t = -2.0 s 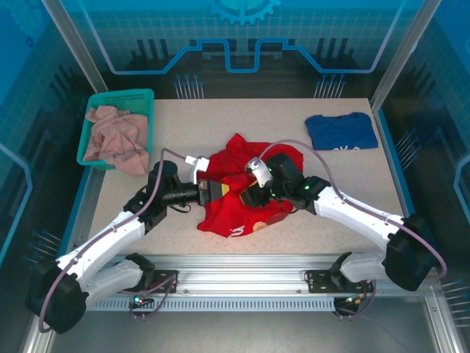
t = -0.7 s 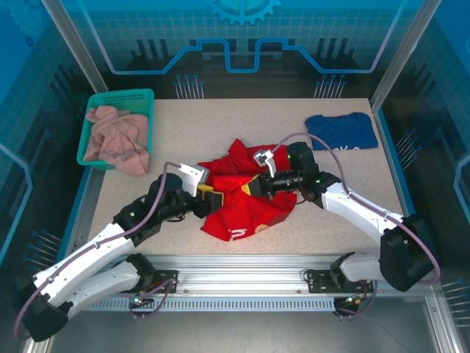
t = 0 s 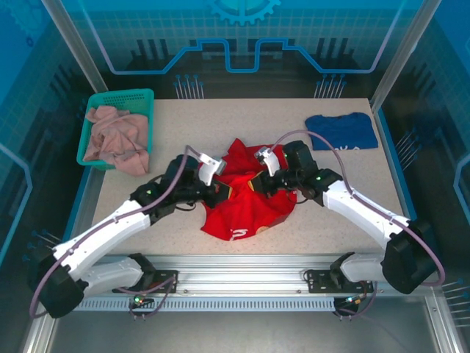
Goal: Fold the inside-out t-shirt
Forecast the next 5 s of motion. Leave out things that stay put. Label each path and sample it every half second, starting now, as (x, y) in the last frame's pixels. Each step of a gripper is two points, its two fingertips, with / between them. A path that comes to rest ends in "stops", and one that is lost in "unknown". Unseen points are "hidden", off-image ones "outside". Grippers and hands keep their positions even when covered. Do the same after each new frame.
robot's left gripper: (231, 190)/(231, 190) (227, 179)/(227, 179) (228, 177)/(228, 177) (216, 173)/(216, 172) (209, 174)/(214, 173) (215, 194)/(225, 197) (214, 190)/(222, 192) (222, 188)/(223, 188) stops
robot's right gripper: (250, 183)/(250, 183) (256, 182)/(264, 175) (233, 198)/(238, 190) (242, 194)/(242, 193) (240, 189)/(240, 189) (239, 184)/(239, 184) (240, 185)/(240, 185) (246, 187)/(249, 185) (239, 203)/(246, 193) (230, 207)/(235, 199) (229, 196)/(230, 194)

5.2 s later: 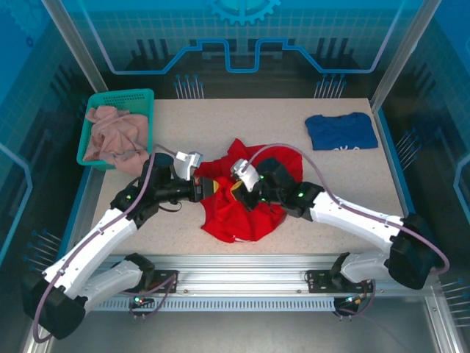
robot's left gripper: (217, 186)/(218, 186) (208, 183)/(208, 183) (209, 183)/(209, 183) (205, 179)/(206, 179) (198, 176)/(212, 175) (214, 186)/(223, 184) (222, 183)/(222, 183) (211, 165)/(211, 165) (208, 175)/(208, 175) (204, 178)/(204, 178) (203, 180)/(203, 180)
robot's right gripper: (232, 190)/(233, 190) (240, 186)/(240, 186) (227, 197)/(233, 188) (226, 189)/(226, 188) (230, 175)/(230, 175) (230, 176)/(230, 175) (231, 175)/(231, 175) (250, 169)/(251, 168) (252, 172)/(252, 172) (252, 175)/(257, 174) (237, 193)/(251, 181)

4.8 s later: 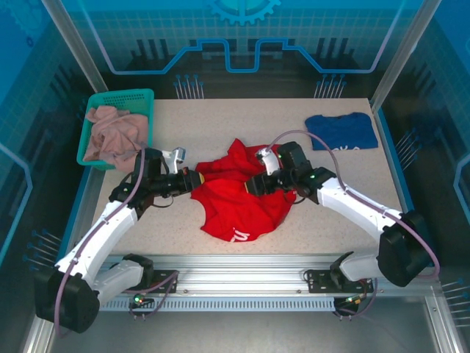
robot's left gripper: (203, 179)/(203, 179) (203, 180)/(203, 180) (205, 180)/(205, 180) (205, 180)/(206, 180) (206, 180)/(206, 180) (203, 211)/(206, 209) (202, 213)/(214, 209) (209, 209)/(218, 209) (207, 201)/(208, 200) (199, 181)/(199, 181) (181, 167)/(181, 167)
robot's right gripper: (247, 185)/(256, 180) (225, 188)/(235, 173) (237, 189)/(252, 182) (234, 186)/(245, 182) (238, 184)/(241, 183) (245, 208)/(245, 208) (244, 215)/(244, 215) (244, 214)/(245, 214) (248, 213)/(248, 213) (242, 210)/(244, 206) (257, 169)/(271, 162)

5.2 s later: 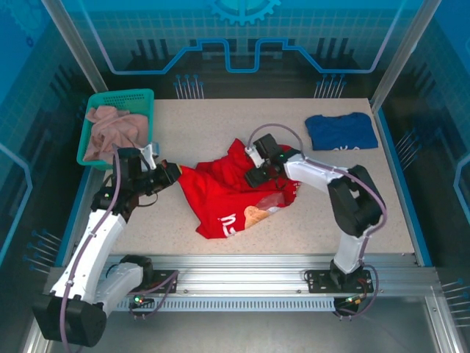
red t-shirt with bear print: (239, 188) (234, 177) (233, 176) (236, 183) (236, 183) (231, 182) (223, 181) stops
robot's left gripper: (180, 170)/(180, 170) (171, 167)/(171, 167) (157, 146)/(158, 146) (161, 159)/(161, 159) (163, 161)/(163, 160) (153, 158)/(153, 158) (143, 151)/(143, 151) (146, 150)/(146, 150) stops
robot's right gripper: (250, 179)/(265, 170) (264, 172)/(264, 172) (297, 153)/(298, 153) (283, 189)/(296, 186) (270, 205)/(280, 198) (289, 185)/(289, 185) (286, 186)/(288, 186) (281, 189)/(293, 188) (277, 206)/(289, 202) (282, 198)/(288, 195) (285, 200)/(290, 198)

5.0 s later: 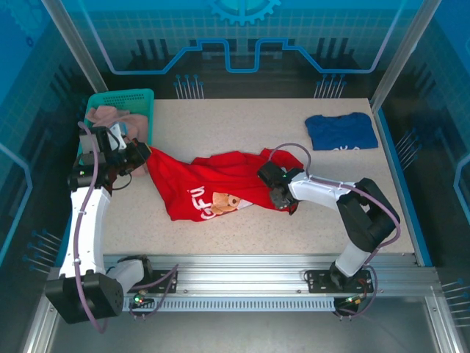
red t-shirt with bear print: (223, 182) (220, 180) (222, 165) (223, 149) (224, 134) (217, 82) (221, 143) (225, 161) (219, 165) stops
robot's left gripper: (148, 150)/(148, 150) (148, 148)/(149, 148) (125, 99)/(125, 98) (80, 77)/(80, 77) (106, 44)/(106, 44) (59, 39)/(59, 39) (44, 36)/(44, 36) (162, 60)/(165, 59) (167, 103)/(182, 92) (208, 175)/(225, 170) (264, 187)/(276, 199)
robot's right gripper: (285, 200)/(290, 198) (299, 167)/(300, 167) (334, 119)/(334, 119) (383, 109)/(383, 109) (339, 74)/(340, 74) (379, 66)/(379, 66) (400, 78)/(400, 78) (316, 75)/(318, 75) (292, 129)/(303, 128) (292, 196)/(304, 195) (298, 187)/(299, 187)

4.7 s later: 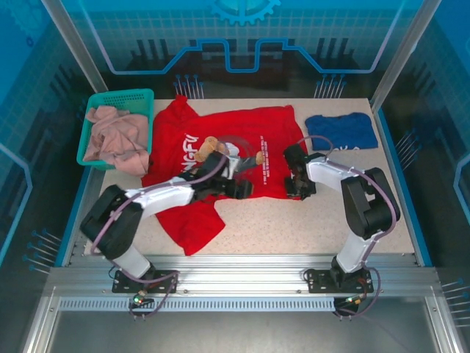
robot's left gripper: (233, 185)/(250, 189) (269, 184)/(275, 190) (260, 192)/(260, 193) (261, 193)/(261, 193) (261, 192)/(261, 192) (258, 194)/(258, 194) (258, 194)/(258, 195) (259, 195)/(259, 195) (259, 196)/(259, 196) (259, 196)/(259, 196) (262, 194)/(262, 194)
robot's right gripper: (292, 195)/(300, 194) (300, 181)/(301, 181) (323, 167)/(328, 166) (294, 194)/(306, 195) (308, 174)/(311, 174) (290, 193)/(302, 191) (302, 185)/(304, 185) (310, 178)/(319, 178) (294, 193)/(303, 195) (297, 189)/(300, 189) (296, 165)/(296, 165)

